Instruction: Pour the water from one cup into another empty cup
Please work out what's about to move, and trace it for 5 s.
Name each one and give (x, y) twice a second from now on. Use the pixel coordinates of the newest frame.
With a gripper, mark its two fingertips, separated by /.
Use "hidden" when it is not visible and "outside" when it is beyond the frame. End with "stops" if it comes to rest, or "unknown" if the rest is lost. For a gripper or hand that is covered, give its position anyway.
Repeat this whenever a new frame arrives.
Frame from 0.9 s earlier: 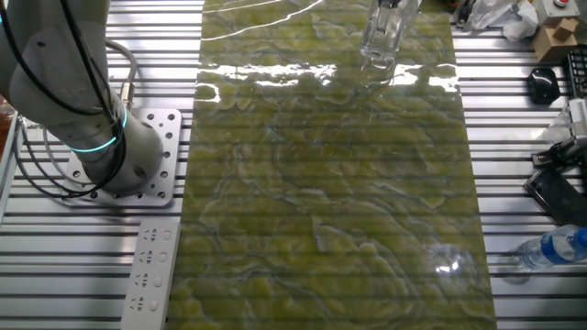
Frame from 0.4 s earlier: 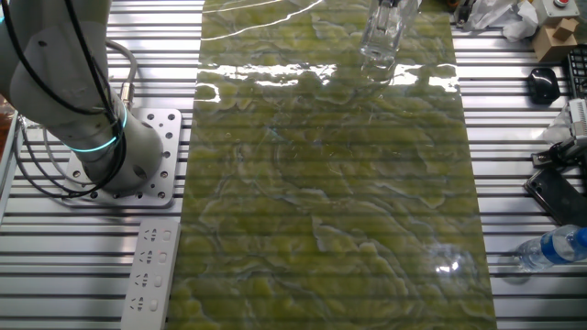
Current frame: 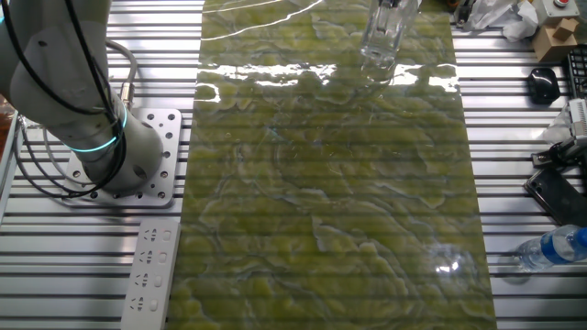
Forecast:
clear glass cup: (385, 26) (386, 25) (387, 25) (385, 27) (382, 29) (378, 33) (376, 34) (374, 36) (373, 39) (373, 41) (373, 44)
gripper: (384, 4)/(392, 5) (384, 5)/(392, 5) (383, 6)/(391, 6) (377, 13)/(385, 13) (374, 19)/(382, 20) (364, 24)/(372, 25) (360, 26)/(367, 27) (358, 29)/(365, 31) (357, 33)/(364, 35) (358, 39)/(365, 41) (358, 44)/(364, 46)

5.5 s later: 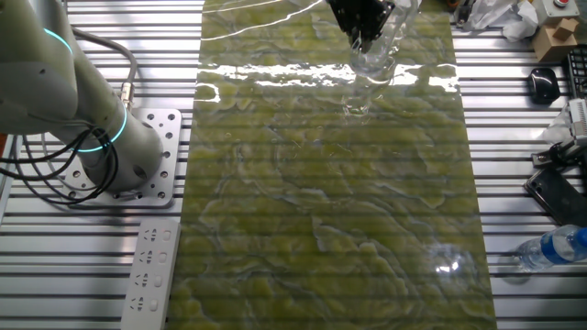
clear glass cup: (373, 47) (373, 50) (373, 52) (374, 55) (374, 58) (373, 60) (372, 62) stops
gripper: (357, 48)/(364, 50) (357, 50)/(364, 53) (356, 52)/(363, 55) (356, 56)/(362, 59) (355, 58)/(361, 61) (354, 60)/(360, 63) (353, 63)/(358, 66) (352, 64)/(358, 67) (351, 65)/(356, 68) (350, 65)/(358, 69) (351, 65)/(363, 70)

